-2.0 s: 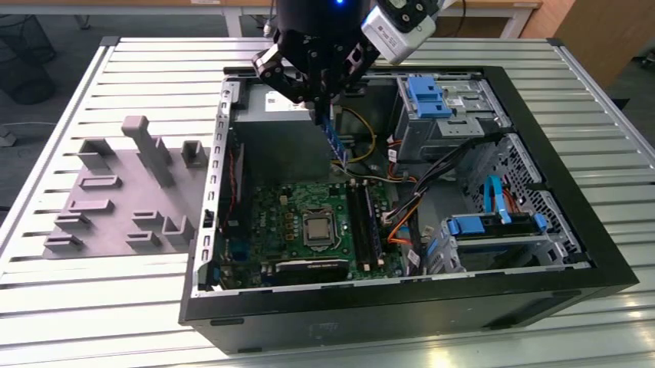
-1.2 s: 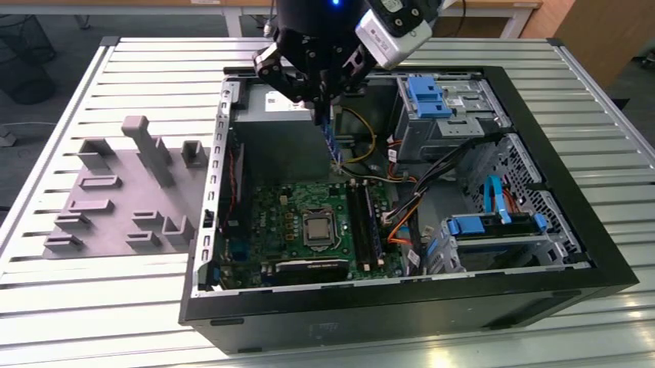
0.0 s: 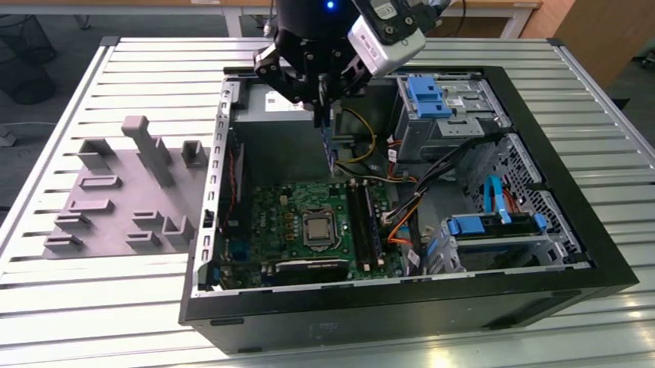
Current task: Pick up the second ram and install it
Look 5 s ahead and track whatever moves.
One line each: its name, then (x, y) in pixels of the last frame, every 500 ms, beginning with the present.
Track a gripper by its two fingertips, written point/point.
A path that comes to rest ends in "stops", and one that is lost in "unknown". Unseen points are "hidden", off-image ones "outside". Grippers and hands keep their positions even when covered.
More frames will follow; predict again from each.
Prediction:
blue RAM stick: (325, 140) (326, 143) (328, 144) (331, 145) (335, 146) (338, 147) (341, 156) (346, 163) (354, 169) stops
gripper: (322, 135)/(319, 136) (323, 137)/(319, 137) (328, 137)/(325, 138) (335, 138)/(331, 138) (337, 138)/(334, 138) (337, 140)/(334, 140) (338, 147)/(334, 147) (347, 151)/(343, 151) (353, 156)/(349, 156) stops

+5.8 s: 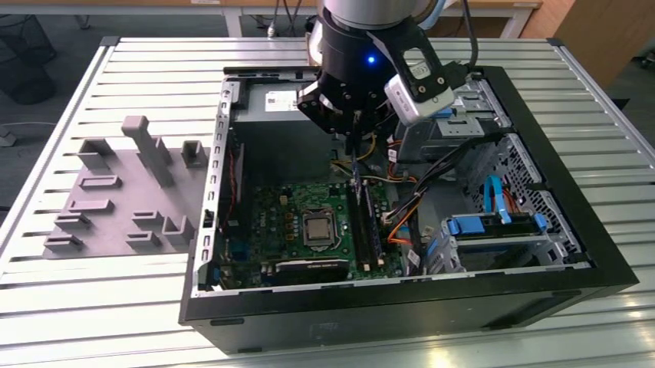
blue RAM stick: (354, 176) (354, 180) (354, 185) (355, 190) (354, 193) (354, 195) (354, 195) (354, 198) (354, 201) (355, 203) (358, 207)
gripper: (352, 160)/(349, 161) (352, 164)/(349, 165) (351, 169)/(348, 169) (352, 173)/(349, 173) (352, 176)/(348, 177) (352, 177)/(348, 177) (352, 177)/(348, 177) (351, 179)/(348, 179) (351, 183)/(348, 183) (353, 187)/(350, 187) (356, 191)/(353, 191)

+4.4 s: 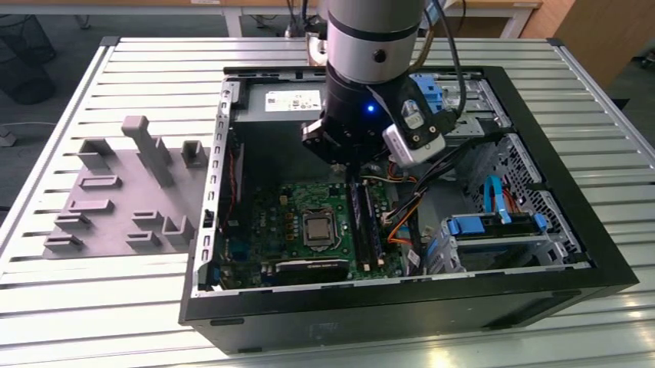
blue RAM stick: (354, 202) (358, 206) (358, 209) (358, 208) (358, 208) (359, 209) (359, 211) (359, 213) (359, 215) stops
gripper: (353, 186)/(350, 187) (355, 190)/(353, 190) (356, 193)/(353, 193) (355, 193)/(352, 193) (354, 195)/(351, 195) (355, 196)/(352, 197) (355, 200)/(352, 200) (357, 204)/(354, 204) (358, 204)/(355, 205) stops

